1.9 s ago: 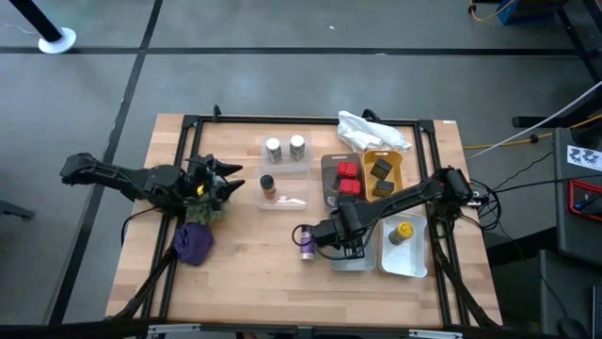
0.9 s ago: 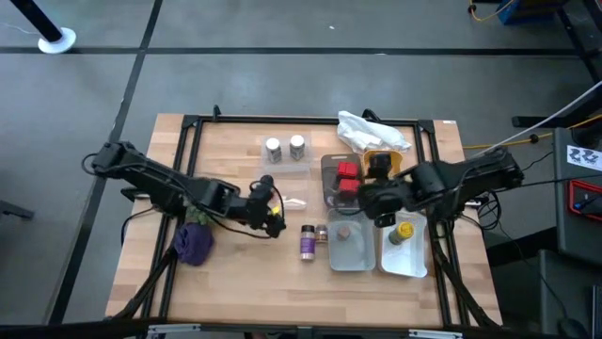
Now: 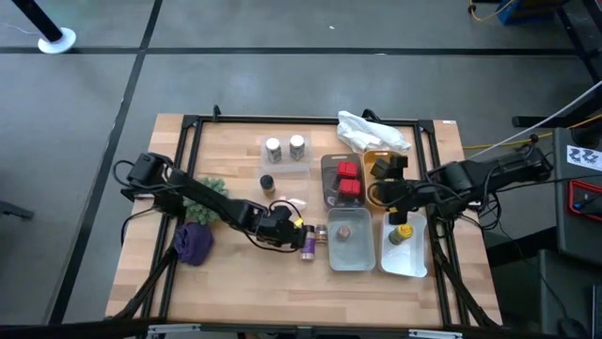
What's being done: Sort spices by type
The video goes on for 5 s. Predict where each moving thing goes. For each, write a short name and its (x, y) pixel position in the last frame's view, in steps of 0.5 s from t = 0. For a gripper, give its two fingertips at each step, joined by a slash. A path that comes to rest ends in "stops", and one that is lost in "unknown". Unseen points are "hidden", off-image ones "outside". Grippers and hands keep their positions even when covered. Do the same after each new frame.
purple-label spice bottle with black cap: (308, 243) (308, 243) (308, 243) (307, 243) (306, 243) (308, 238) (313, 231) (314, 218) (303, 200) (290, 189) (288, 187)
small pinkish spice jar with dark label: (322, 234) (322, 234) (322, 234) (322, 234) (322, 234) hidden hidden hidden hidden (295, 232) (294, 232)
robot's left gripper: (292, 241)/(304, 244) (297, 243)/(309, 245) (302, 243)/(314, 244) (303, 243)/(315, 244) (304, 243)/(312, 244) (305, 242)/(311, 244) (310, 232)/(315, 236) (315, 216)/(320, 223) (304, 193)/(310, 200) (286, 182)/(294, 188) (287, 181)/(295, 185)
robot's right gripper: (375, 194)/(376, 178) (363, 210)/(363, 194) (357, 215)/(357, 199) (357, 215)/(357, 200) (357, 217)/(357, 202) (358, 218)/(357, 203) (358, 220)/(357, 205) (347, 220)/(347, 204) stops

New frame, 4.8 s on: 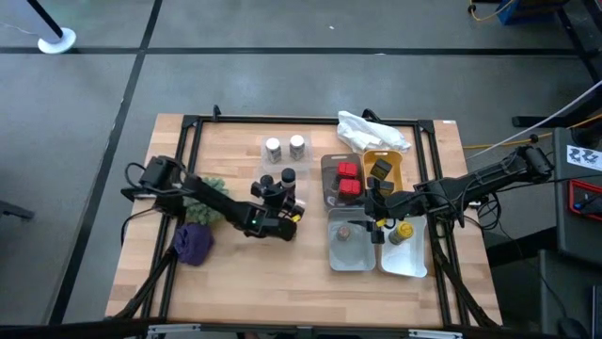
robot's left gripper: (287, 181)/(295, 185) (288, 182)/(297, 186) (289, 182)/(298, 187) (291, 184)/(300, 189) (291, 184)/(300, 189) (290, 184)/(301, 190) (290, 188)/(302, 196) (290, 186)/(302, 193) (292, 184)/(304, 191) (292, 182)/(304, 189) (294, 185)/(305, 195)

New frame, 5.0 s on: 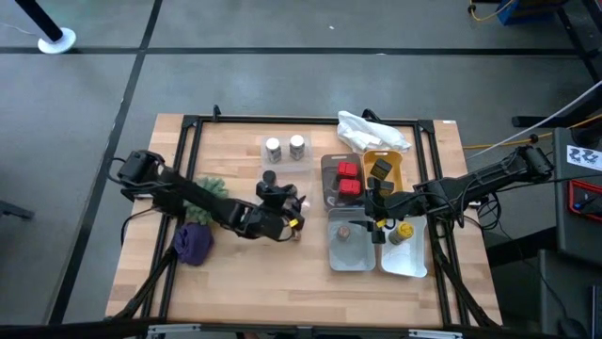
small pinkish spice jar with dark label: (295, 233) (295, 233) (295, 233) hidden hidden hidden hidden (304, 233) (317, 241) (321, 239) (322, 241)
robot's left gripper: (294, 185)/(305, 195) (296, 225)/(304, 236) (284, 227)/(295, 233) (290, 229)/(300, 234) (290, 232)/(301, 236) (294, 235)/(304, 239) (295, 234)/(302, 238) (298, 238)/(305, 243) (315, 242)/(319, 249) (321, 239)/(324, 247) (321, 241)/(323, 250)
robot's right gripper: (349, 220)/(349, 204) (349, 220)/(349, 204) (349, 220)/(349, 204) (349, 220)/(349, 204) (349, 220)/(349, 204) (350, 220)/(349, 204) (350, 221)/(349, 204) (350, 221)/(349, 204) (351, 227)/(349, 211) (336, 237)/(333, 221) (330, 241)/(327, 225)

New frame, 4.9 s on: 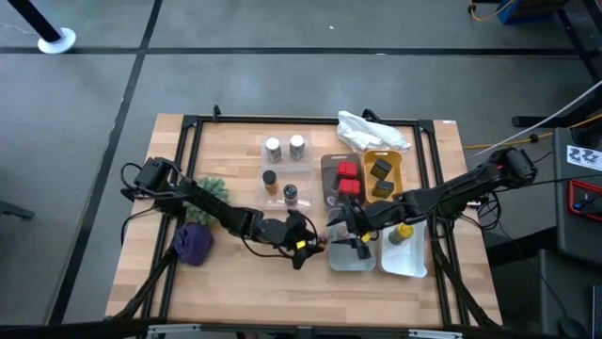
small pinkish spice jar with dark label: (322, 241) (323, 242) (324, 244) (324, 244) (324, 244) (338, 242) (353, 241) (359, 242) stops
robot's left gripper: (321, 240)/(324, 249) (322, 241)/(324, 251) (322, 241)/(324, 252) (322, 241)/(324, 252) (322, 240)/(324, 253) (322, 245)/(322, 259) (324, 236)/(325, 249) (325, 234)/(325, 247) (325, 234)/(325, 247) (324, 234)/(325, 247) (317, 220)/(317, 234)
robot's right gripper: (331, 241)/(327, 225) (328, 249)/(323, 233) (327, 251)/(322, 237) (328, 252)/(323, 239) (328, 251)/(323, 239) (338, 248)/(334, 237) (353, 247)/(350, 236) (360, 246)/(357, 234) stops

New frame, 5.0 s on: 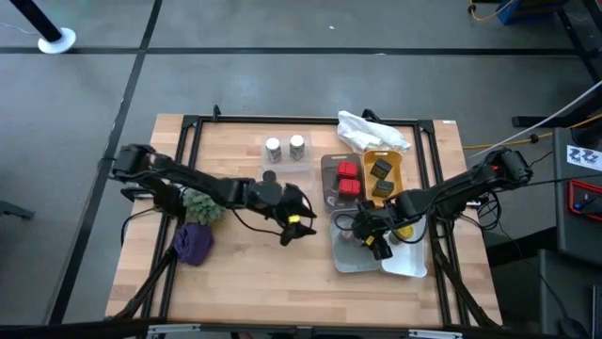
robot's left gripper: (317, 220)/(317, 234) (276, 168)/(275, 184) (190, 119)/(189, 141) (220, 153)/(219, 172) (229, 166)/(228, 184) (230, 172)/(228, 189) (237, 177)/(235, 193) stops
robot's right gripper: (362, 246)/(358, 231) (371, 237)/(366, 222) (377, 210)/(373, 193) (407, 193)/(400, 174) (417, 192)/(411, 176) (399, 200)/(393, 185) (387, 201)/(382, 187) (379, 194)/(376, 182) (374, 194)/(373, 183) stops

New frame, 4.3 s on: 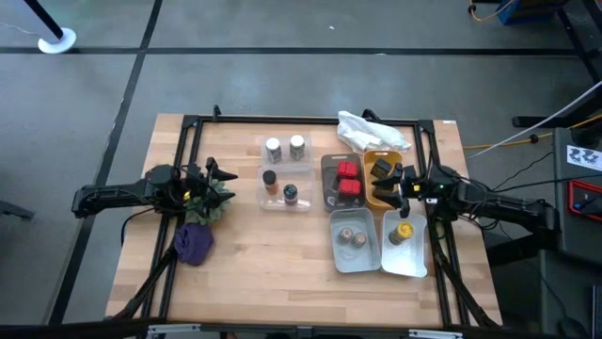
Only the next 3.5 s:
robot's right gripper: (373, 194)/(372, 183) (372, 194)/(372, 182) (378, 190)/(377, 177) (377, 179)/(380, 167) stops

